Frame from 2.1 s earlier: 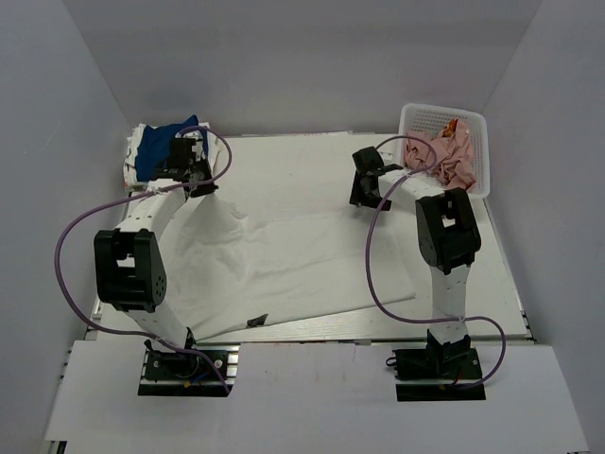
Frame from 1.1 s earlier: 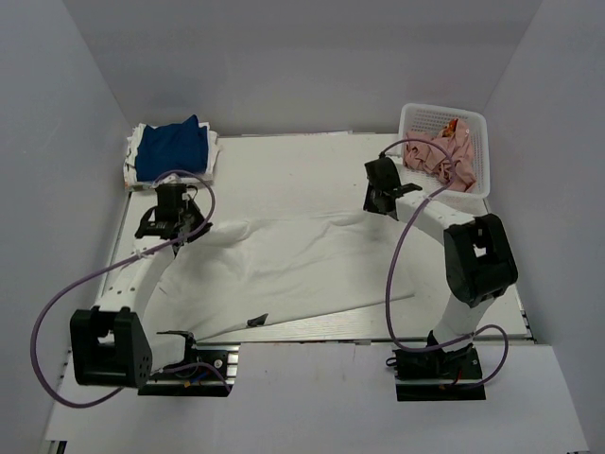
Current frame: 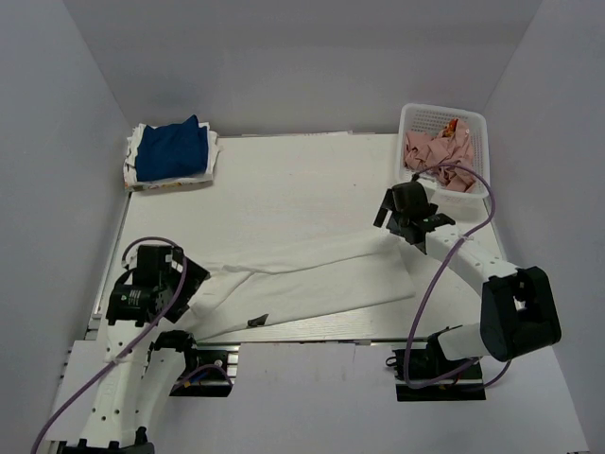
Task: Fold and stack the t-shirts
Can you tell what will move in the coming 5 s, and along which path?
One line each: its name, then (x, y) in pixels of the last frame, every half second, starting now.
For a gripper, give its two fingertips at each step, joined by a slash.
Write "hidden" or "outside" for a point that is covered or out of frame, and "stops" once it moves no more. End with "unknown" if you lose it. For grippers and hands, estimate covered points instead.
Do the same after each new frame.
white t-shirt with black print: (280, 285) (280, 285) (280, 285) (280, 285) (280, 285) (281, 286) (283, 288) (283, 288) (294, 270) (308, 241) (313, 229)
robot's left gripper: (188, 304)/(208, 276) (211, 266)/(233, 245) (230, 274)/(255, 259) (234, 304)/(261, 291) (220, 271)/(248, 258) (233, 301)/(259, 287) (247, 293)/(273, 281) (230, 293)/(257, 278) (240, 268)/(266, 255) (300, 179)/(321, 166) (317, 167)/(333, 154)
robot's right gripper: (381, 220)/(409, 230) (348, 229)/(375, 231) (349, 242)/(376, 246) (351, 242)/(377, 246) (351, 242)/(377, 246) (351, 242)/(378, 246) (352, 241)/(379, 246) (356, 233)/(383, 237) (354, 253)/(380, 257) (323, 310)/(346, 302) (314, 323)/(333, 306)

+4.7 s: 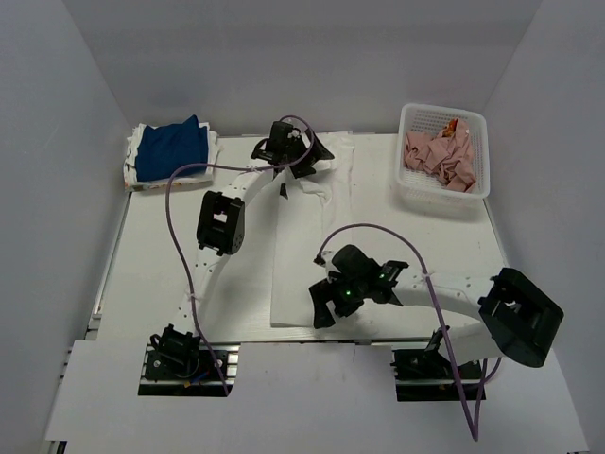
white t-shirt with black print: (313, 230) (314, 229) (314, 229) (314, 229) (316, 225) (317, 211) (317, 197) (317, 192) stops
robot's left gripper: (315, 171)/(332, 158) (308, 162)/(326, 149) (266, 192)/(292, 185) (260, 319)/(285, 313) (281, 320)/(281, 320) (301, 261)/(301, 261) (299, 209)/(299, 209) (294, 190)/(294, 190) (272, 198)/(298, 191) (257, 230)/(283, 221) (253, 232)/(280, 224)
robot's right gripper: (315, 325)/(334, 313) (310, 308)/(330, 290) (335, 319)/(359, 306) (339, 329)/(361, 318) (347, 321)/(347, 321) (340, 273)/(340, 273) (344, 218)/(344, 218) (346, 201)/(346, 201) (327, 197)/(352, 199) (298, 227)/(320, 223) (306, 179)/(331, 182)

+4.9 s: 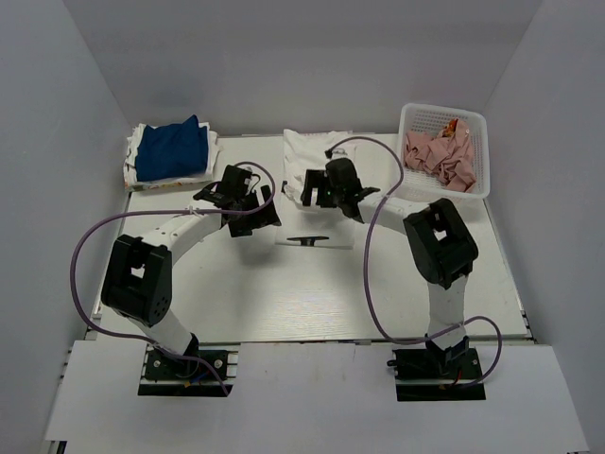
white t-shirt with black print: (317, 190) (317, 190) (317, 190) (317, 186) (317, 185) (317, 185) (317, 186) (317, 187) (317, 199) (318, 206) (314, 201)
robot's left gripper: (253, 232)/(280, 223) (253, 236)/(280, 227) (280, 230)/(303, 222) (294, 232)/(314, 224) (291, 233)/(311, 225) (271, 225)/(296, 219) (272, 238)/(293, 232) (290, 240)/(290, 240) (292, 253)/(292, 253) (285, 219)/(285, 219) (274, 173)/(274, 173)
robot's right gripper: (303, 197)/(327, 198) (313, 179)/(337, 181) (297, 213)/(320, 213) (294, 192)/(317, 196) (313, 161)/(334, 167) (337, 188)/(361, 193) (342, 233)/(364, 239) (351, 236)/(351, 236) (353, 248)/(353, 248) (349, 212)/(349, 212) (347, 169)/(347, 169)

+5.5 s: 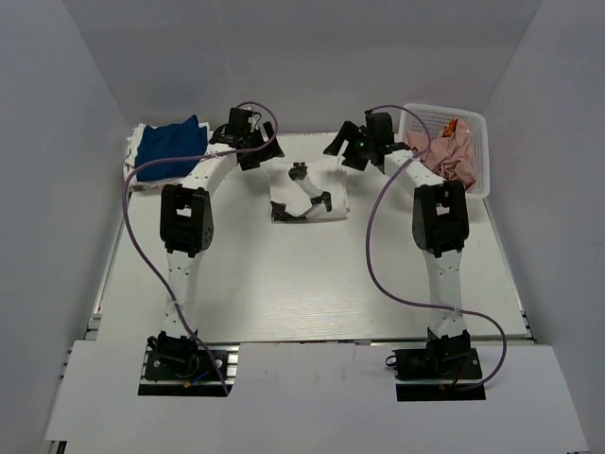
white t-shirt with black print: (308, 192) (308, 192) (308, 192) (308, 193) (308, 193) (308, 193) (289, 190) (243, 172) (208, 148) (190, 136) (178, 139)
robot's left gripper: (261, 164)/(283, 154) (272, 180)/(295, 173) (282, 217)/(305, 209) (268, 205)/(294, 198) (262, 200)/(288, 195) (277, 197)/(286, 196) (271, 186)/(271, 186) (226, 148)/(227, 149) (190, 125)/(190, 125) (176, 104)/(177, 105) (142, 127)/(151, 128)
robot's right gripper: (325, 151)/(342, 161) (322, 161)/(341, 169) (316, 201)/(332, 211) (331, 196)/(352, 201) (360, 195)/(385, 201) (369, 195)/(396, 201) (377, 200)/(405, 206) (378, 208)/(407, 213) (372, 209)/(399, 213) (368, 209)/(395, 213) (363, 192)/(390, 197)

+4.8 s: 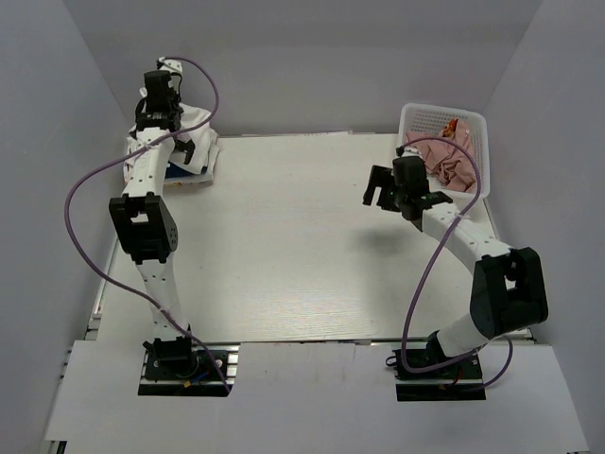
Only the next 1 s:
robot's left gripper: (154, 112)/(155, 112) (117, 123)/(147, 124) (156, 141)/(186, 133)

